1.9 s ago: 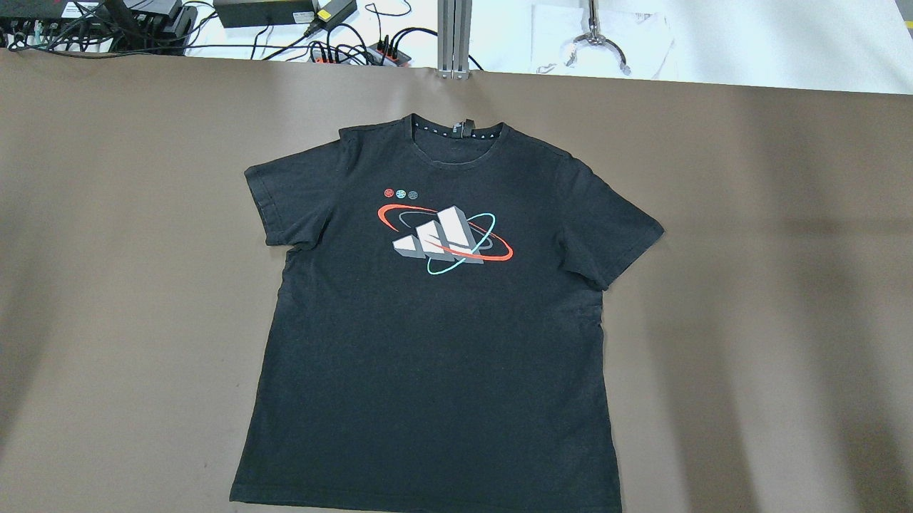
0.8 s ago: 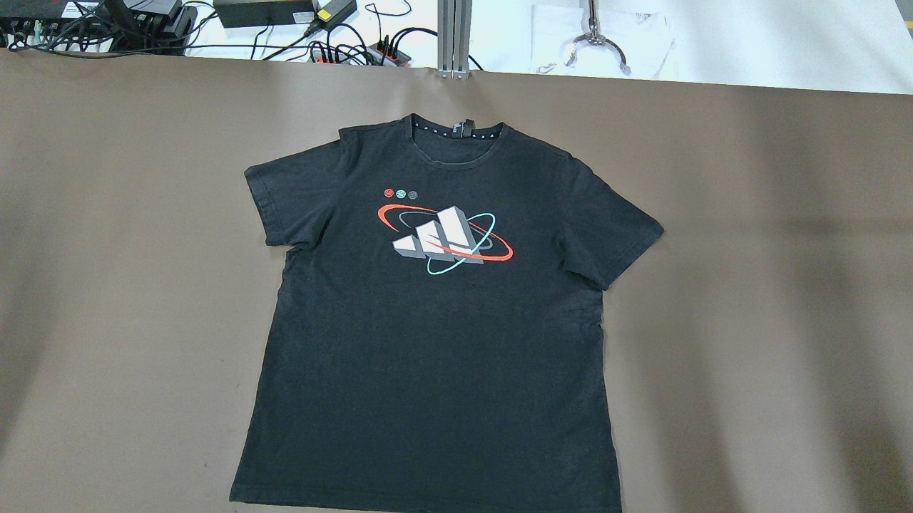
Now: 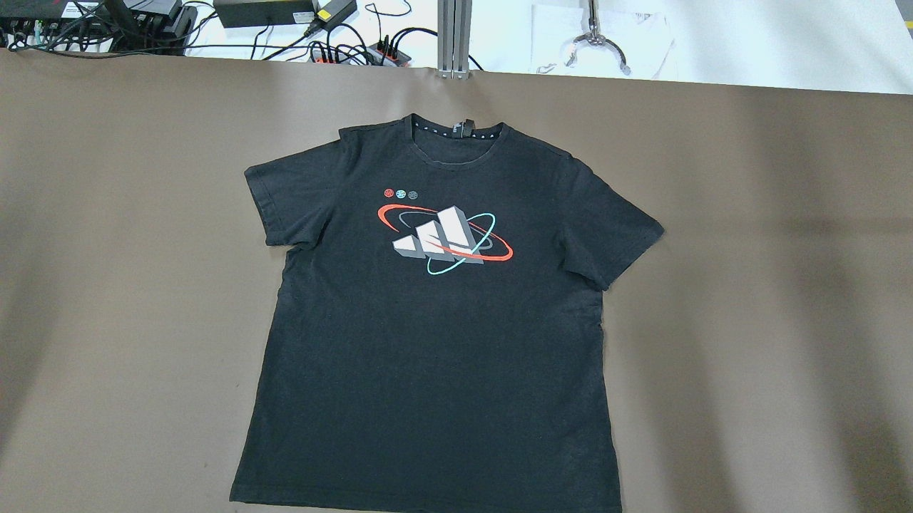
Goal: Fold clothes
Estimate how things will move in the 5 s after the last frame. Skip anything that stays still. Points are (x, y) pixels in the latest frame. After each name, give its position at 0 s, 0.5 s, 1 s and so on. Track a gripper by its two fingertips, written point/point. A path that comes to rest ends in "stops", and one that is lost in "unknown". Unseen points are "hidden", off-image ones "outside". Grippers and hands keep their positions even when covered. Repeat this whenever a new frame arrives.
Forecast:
robot's left gripper: outside outside outside outside outside (65, 129)/(110, 146) (189, 153)/(230, 164) (228, 161)/(267, 172) (238, 170)/(270, 179) (249, 173)/(265, 178) (265, 165)/(266, 165)
robot's right gripper: outside outside outside outside outside (766, 198)/(817, 185) (701, 210)/(748, 200) (692, 216)/(738, 206) stops

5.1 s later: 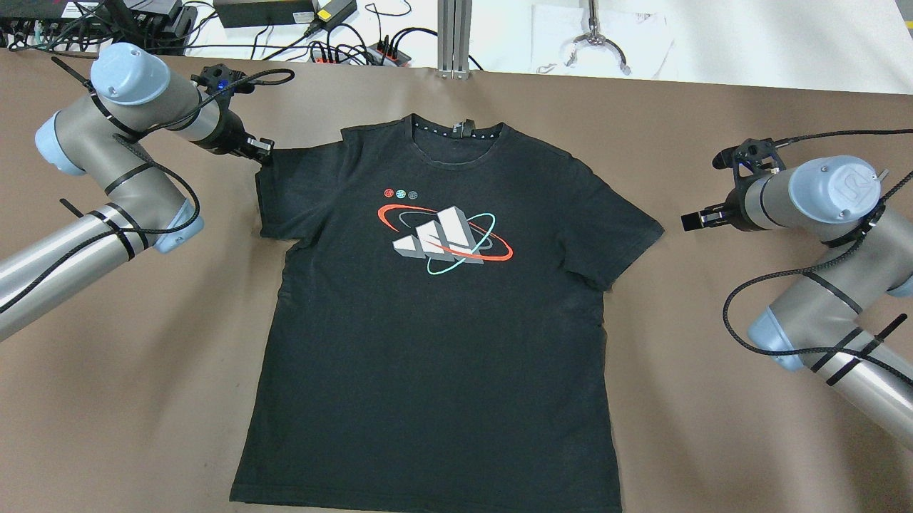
robot's left gripper: (271, 162)/(271, 162) (350, 173)/(351, 173) (417, 218)/(418, 218) (409, 201)/(429, 199) (397, 188)/(442, 184) (396, 189)/(441, 185) (394, 189)/(440, 186) (390, 184)/(436, 181) (360, 172)/(405, 172) (346, 169)/(391, 170) (345, 169)/(390, 170)
robot's right gripper: (689, 221)/(734, 211) (687, 223)/(733, 212) (689, 226)/(734, 215) (681, 224)/(726, 214) (648, 222)/(692, 218) (636, 238)/(673, 233) (639, 235)/(649, 233) (633, 225)/(634, 225) (572, 193)/(573, 193) (499, 191)/(500, 191) (473, 209)/(483, 210)

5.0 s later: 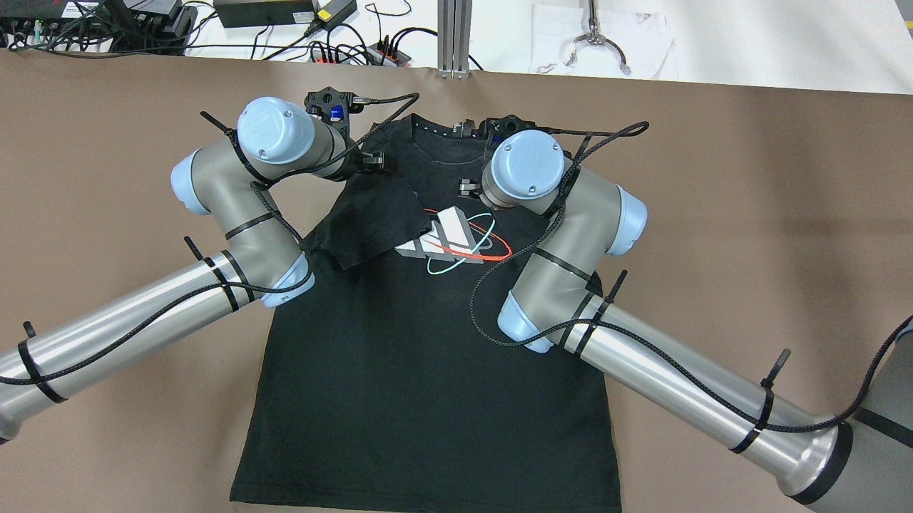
robot's left gripper: (345, 170)/(390, 171) (358, 165)/(403, 166) (379, 157)/(426, 158) (345, 211)/(389, 207) (311, 296)/(354, 283) (287, 396)/(330, 383) (235, 458)/(282, 450) (227, 478)/(275, 472) (228, 483)/(274, 479) (246, 488)/(267, 486) (251, 490)/(263, 489)
robot's right gripper: (474, 209)/(483, 209) (459, 208)/(501, 210) (519, 211)/(567, 216) (528, 231)/(579, 238) (514, 308)/(565, 330) (536, 387)/(582, 413) (566, 436)/(611, 461) stops

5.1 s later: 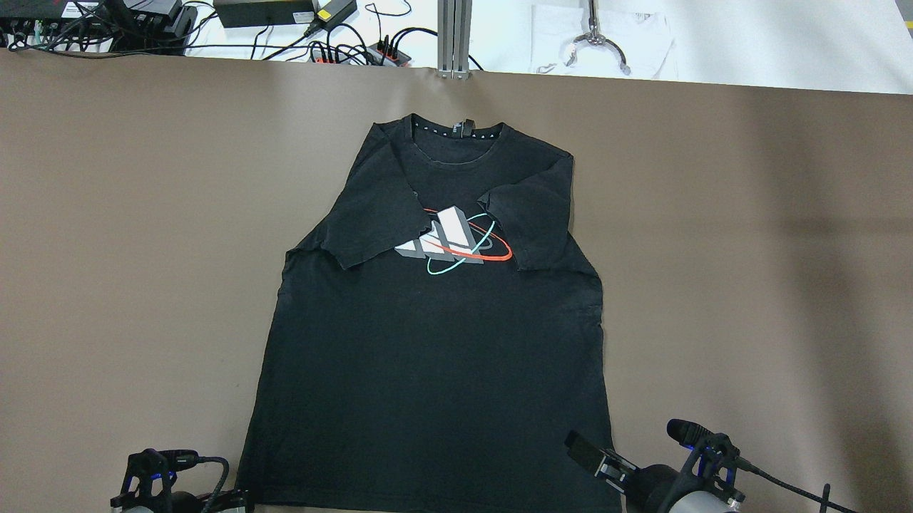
robot's left gripper: (251, 490)/(263, 489) (243, 491)/(256, 490) (246, 491)/(248, 491) (251, 491)/(252, 491) (254, 491)/(255, 491) (254, 492)/(256, 492) (254, 493)/(255, 493) (254, 492)/(256, 492) (257, 487)/(259, 487) (262, 421)/(264, 421) (293, 356)/(295, 355)
robot's right gripper: (569, 435)/(613, 460) (569, 436)/(612, 460) (570, 436)/(613, 460) (593, 451)/(638, 474) (608, 485)/(649, 504) (608, 509)/outside outside outside (606, 512)/(606, 512) (602, 471)/(603, 471) (602, 437)/(603, 437)

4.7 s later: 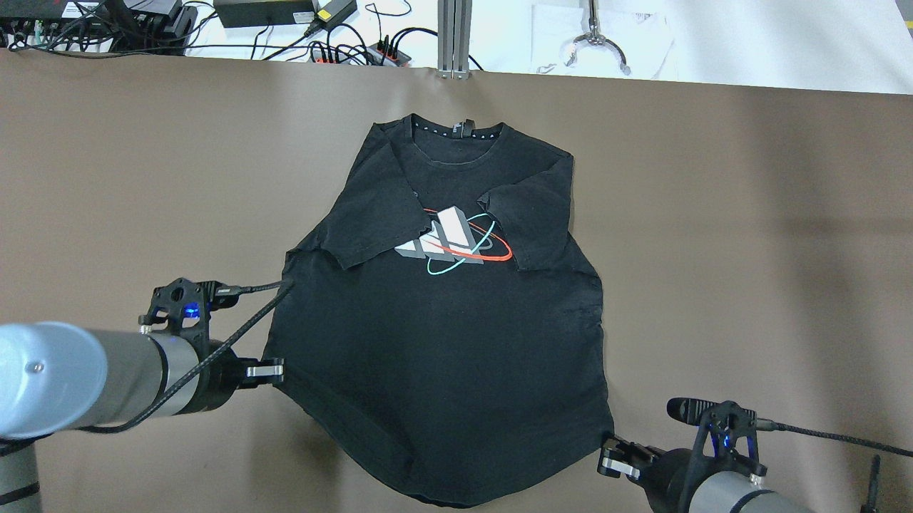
black t-shirt: (449, 312) (444, 341) (438, 370) (433, 399) (437, 380) (442, 357) (447, 333) stops
robot's left gripper: (279, 371)/(281, 371) (286, 390)/(288, 390) outside (229, 475)/(231, 475) (253, 296)/(255, 296) (285, 210)/(287, 209) (321, 180)/(323, 180) (318, 184)/(327, 183) (304, 181)/(349, 183) (262, 241)/(314, 245) (252, 304)/(301, 311)
robot's right gripper: (604, 437)/(605, 437) (595, 495)/(597, 495) outside outside (612, 443)/(613, 443) (648, 354)/(649, 354) (656, 323)/(657, 323) (645, 319)/(647, 319) (614, 317)/(648, 317) (600, 318)/(655, 315) (596, 321)/(651, 316)

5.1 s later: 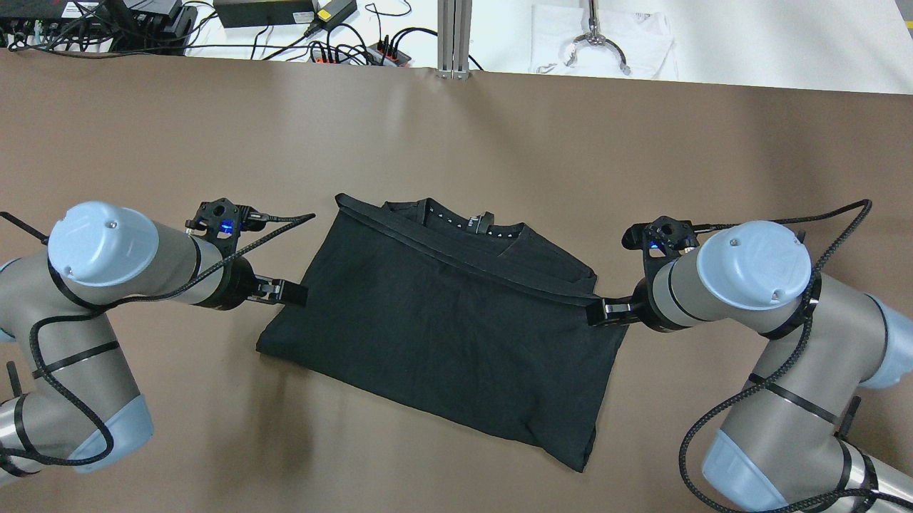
black t-shirt: (451, 329) (451, 329) (450, 329) (445, 325) (435, 313) (425, 292) (423, 275) (421, 261) stops
robot's left gripper: (250, 310)/(299, 318) (249, 329)/(295, 338) (266, 336)/(295, 341) (276, 333)/(278, 333) (259, 261)/(260, 261) (299, 155)/(301, 155) (341, 124)/(342, 124) (325, 115)/(349, 120) (283, 127)/(325, 136) stops
robot's right gripper: (596, 322)/(650, 317) (594, 323)/(648, 318) (594, 323)/(648, 319) (593, 323)/(647, 319) (592, 326)/(645, 322) (591, 328)/(644, 324) (589, 327)/(641, 324) (584, 329)/(637, 325) (550, 311)/(599, 320) (519, 307)/(558, 327) (507, 325)/(542, 344)

